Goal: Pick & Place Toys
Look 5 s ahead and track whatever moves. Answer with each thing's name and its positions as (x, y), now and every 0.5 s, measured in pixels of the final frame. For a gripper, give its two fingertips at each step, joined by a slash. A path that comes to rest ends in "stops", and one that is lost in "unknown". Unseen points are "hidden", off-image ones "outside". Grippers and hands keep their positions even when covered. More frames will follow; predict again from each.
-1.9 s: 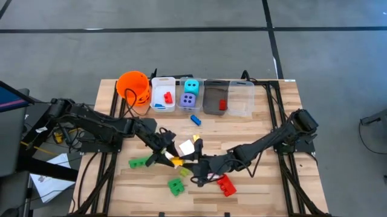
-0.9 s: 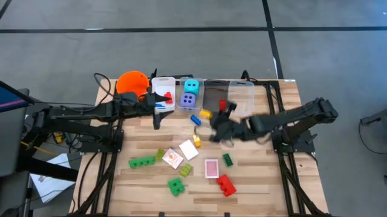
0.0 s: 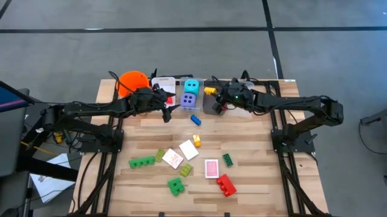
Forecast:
long yellow brick: (210, 91) (225, 92) (219, 92) (213, 91) stops
blue brick: (195, 120) (195, 120) (195, 120) (195, 120) (195, 120) (195, 120) (195, 121) (205, 114) (219, 99) (209, 107) (209, 107)
robot's left gripper: (176, 95)/(180, 105) (175, 96)/(180, 105) (179, 102)/(182, 112) (187, 111)/(188, 121) (183, 99)/(186, 109) (182, 99)/(185, 109) (182, 99)/(185, 109) (182, 99)/(185, 108) (182, 99)/(186, 108) (183, 97)/(187, 105) (184, 97)/(188, 105)
robot's right gripper: (212, 93)/(214, 90) (219, 95)/(225, 89) (210, 109)/(219, 98) (206, 121)/(215, 111) (195, 125)/(204, 117) (194, 125)/(202, 119) (194, 125)/(196, 123) (206, 116)/(209, 113) (223, 98)/(226, 96) (219, 102)/(225, 96) (211, 111)/(217, 103)

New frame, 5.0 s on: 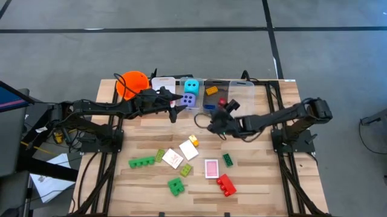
long green block: (141, 162) (141, 162) (141, 162) (141, 162) (141, 162) (141, 162) (141, 162) (141, 162) (141, 162) (144, 156) (145, 148)
robot's left gripper: (184, 97)/(188, 105) (184, 97)/(188, 105) (187, 104)/(189, 113) (192, 131)/(190, 142) (174, 143)/(173, 152) (151, 146)/(152, 156) (148, 151)/(149, 161) (150, 154)/(151, 165) (150, 156)/(150, 164) (155, 153)/(155, 154) (153, 133)/(154, 134)
robot's right gripper: (211, 111)/(217, 103) (211, 123)/(217, 115) (223, 145)/(229, 136) (222, 155)/(228, 146) (220, 149)/(226, 140) (218, 137)/(224, 129) (218, 129)/(224, 121) stops

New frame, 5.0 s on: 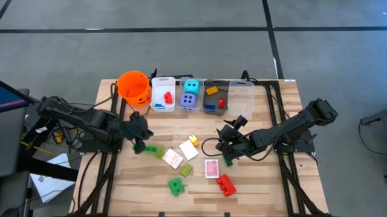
long green block: (145, 148) (145, 148) (145, 148) (145, 148) (145, 148) (145, 148) (150, 142) (154, 117) (159, 93) (163, 86) (164, 87)
robot's left gripper: (153, 133)/(154, 134) (151, 135)/(152, 146) (151, 139)/(151, 151) (155, 142)/(156, 153) (155, 147)/(154, 158) (153, 149)/(152, 158) (164, 136)/(165, 141) (164, 90)/(167, 95) (159, 72)/(164, 78) (166, 77)/(172, 85) (177, 124)/(175, 135)

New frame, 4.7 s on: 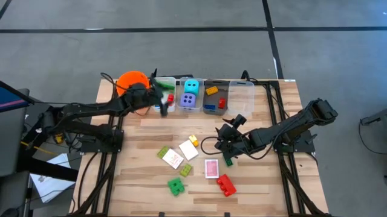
robot's left gripper: (175, 90)/(178, 100) (171, 134)/(171, 144) (159, 145)/(162, 155) (157, 151)/(160, 160) (162, 148)/(167, 157) (163, 147)/(166, 155) (161, 160)/(162, 164) (164, 158)/(165, 162) (165, 155)/(169, 163) (162, 156)/(167, 167) (155, 150)/(161, 160)
robot's right gripper: (216, 127)/(222, 119) (216, 127)/(222, 119) (214, 128)/(221, 120) (214, 128)/(220, 120) (214, 126)/(221, 118) (214, 135)/(220, 127) (213, 140)/(219, 131) stops

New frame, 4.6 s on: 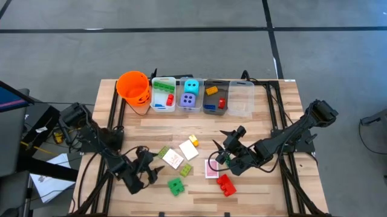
lime green brick: (163, 152) (163, 152) (163, 152) (163, 152) (163, 152) (164, 149) (165, 144) (172, 139) (180, 137) (180, 137) (188, 138)
robot's left gripper: (159, 155)/(165, 166) (154, 150)/(160, 159) (154, 150)/(160, 158) (157, 148)/(162, 158) (158, 147)/(164, 157) (160, 147)/(164, 153) (163, 148)/(165, 151) (172, 137)/(175, 140) (180, 136)/(179, 140) (178, 135)/(177, 140) (186, 134)/(185, 139)
robot's right gripper: (213, 140)/(220, 131) (213, 139)/(220, 131) (213, 138)/(220, 129) (213, 137)/(220, 129) (213, 137)/(220, 129) (213, 138)/(219, 130) (213, 138)/(219, 130) (213, 131)/(219, 123) (199, 143)/(201, 132) (192, 143)/(193, 131) (191, 141)/(191, 130)

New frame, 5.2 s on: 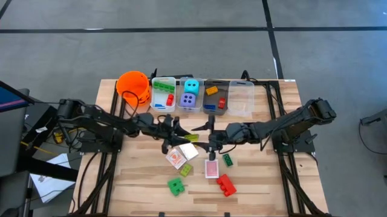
lime green brick: (192, 138) (199, 125) (206, 113) (212, 97) (212, 99) (208, 99) stops
robot's left gripper: (193, 137)/(191, 141) (195, 134)/(193, 139) (193, 122)/(192, 128) (181, 110)/(181, 118) (181, 112)/(181, 119) (184, 117)/(184, 124) (186, 124)/(187, 132) (194, 124)/(193, 134) (196, 125)/(194, 135) (192, 127)/(189, 137) (191, 136)/(187, 146)
robot's right gripper: (191, 143)/(191, 131) (192, 143)/(191, 136) (195, 125)/(196, 123) (209, 95)/(210, 93) (214, 92)/(217, 90) (207, 104)/(213, 97) (204, 119)/(210, 110) (204, 116)/(211, 108) (205, 117)/(212, 109) (207, 120)/(213, 112) (206, 121)/(213, 113)

